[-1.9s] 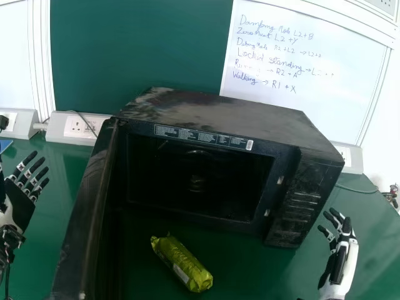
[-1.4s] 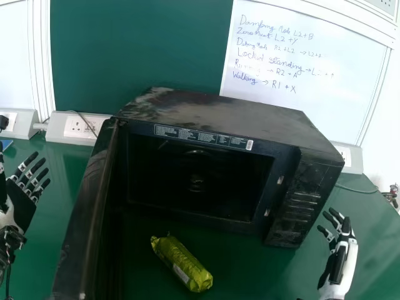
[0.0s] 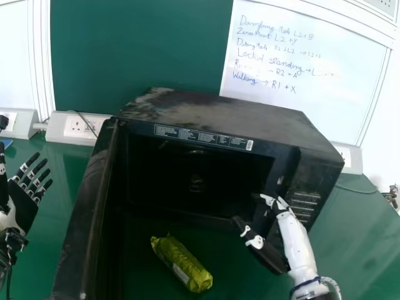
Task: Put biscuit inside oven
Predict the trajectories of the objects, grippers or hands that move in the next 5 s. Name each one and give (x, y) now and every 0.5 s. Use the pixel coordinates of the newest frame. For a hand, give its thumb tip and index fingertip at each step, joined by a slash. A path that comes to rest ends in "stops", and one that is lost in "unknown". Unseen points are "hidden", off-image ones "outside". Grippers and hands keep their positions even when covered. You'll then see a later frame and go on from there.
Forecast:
right robot hand: (235, 217)/(252, 196) (199, 227)/(217, 203) (186, 237)/(206, 213) (173, 247)/(194, 223) (171, 251)/(198, 231) (166, 253)/(199, 233) (164, 261)/(197, 241) (160, 273)/(193, 250) (160, 275)/(193, 253) (162, 276)/(194, 255) (166, 277)/(195, 258)

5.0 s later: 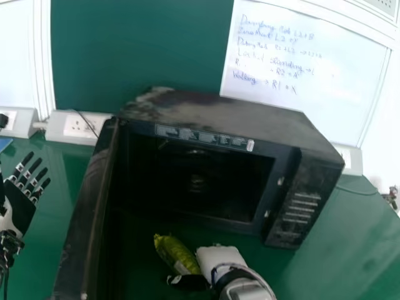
yellow-green biscuit packet: (183, 261) (180, 262) (179, 263) (179, 263) (177, 264) (172, 266) (172, 264) (172, 263) (169, 263) (172, 252) (181, 241)
right robot hand: (166, 277)/(195, 258) (165, 274)/(193, 257) (166, 271)/(191, 256) (165, 266)/(191, 253) (163, 272)/(188, 256) (160, 277)/(182, 257) (162, 276)/(182, 255) (163, 275)/(181, 253) (158, 271)/(180, 254) (160, 259)/(183, 246) (168, 246)/(193, 235)

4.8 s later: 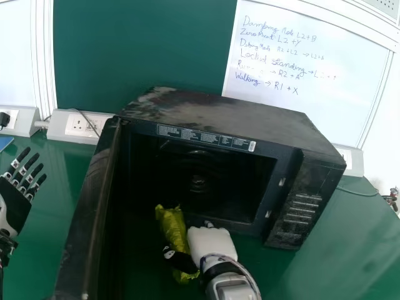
yellow-green biscuit packet: (176, 242) (188, 238) (196, 230) (200, 216) (197, 206) (192, 196) (192, 188) (194, 181) (198, 179) (200, 175) (202, 171)
right robot hand: (164, 249)/(188, 237) (175, 241)/(200, 233) (183, 230)/(209, 224) (188, 213)/(214, 209) (185, 204)/(211, 199) (181, 194)/(206, 189) (182, 186)/(206, 182) (184, 181)/(208, 175) (188, 178)/(211, 172) (191, 174)/(213, 168) (194, 169)/(215, 164)

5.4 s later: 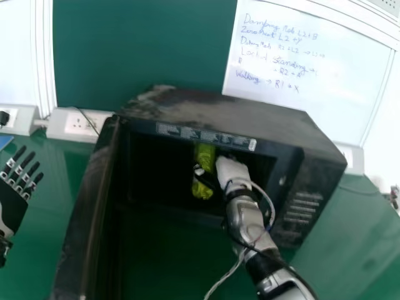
yellow-green biscuit packet: (204, 167) (206, 167) (207, 167) (209, 166) (202, 173) (195, 180) (191, 184) stops
right robot hand: (196, 166)/(216, 160) (197, 166)/(218, 160) (199, 166)/(219, 160) (201, 166)/(221, 160) (195, 164)/(216, 159) (190, 163)/(212, 158) (189, 164)/(210, 160) (195, 170)/(215, 165) (205, 175)/(221, 170) (234, 178)/(237, 176) (262, 182)/(254, 182)

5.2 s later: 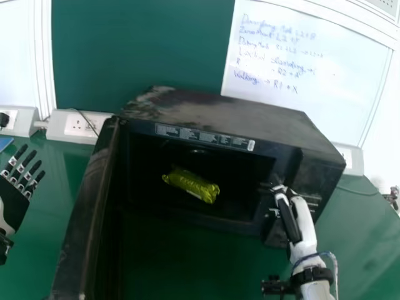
black microwave door: (93, 222) (93, 222) (93, 222) (93, 222) (127, 223) (162, 223) (185, 222) (196, 209) (202, 192) (203, 183) (202, 181)
left robot hand: (0, 141)/(27, 144) (0, 143)/(37, 147) (21, 145)/(68, 156) (38, 149)/(85, 161) (49, 150)/(97, 164) (61, 151)/(109, 167) (71, 150)/(119, 167) (83, 146)/(129, 164) (98, 142)/(141, 163) (104, 141)/(144, 162) (105, 142)/(143, 161)
right robot hand: (274, 183)/(260, 184) (311, 177)/(288, 183) (329, 178)/(303, 181) (334, 179)/(309, 182) (336, 179)/(310, 182) (338, 179)/(312, 181) (342, 180)/(316, 181) (348, 180)/(323, 180) (351, 183)/(326, 183) (351, 185)/(327, 186) (352, 187)/(328, 188)

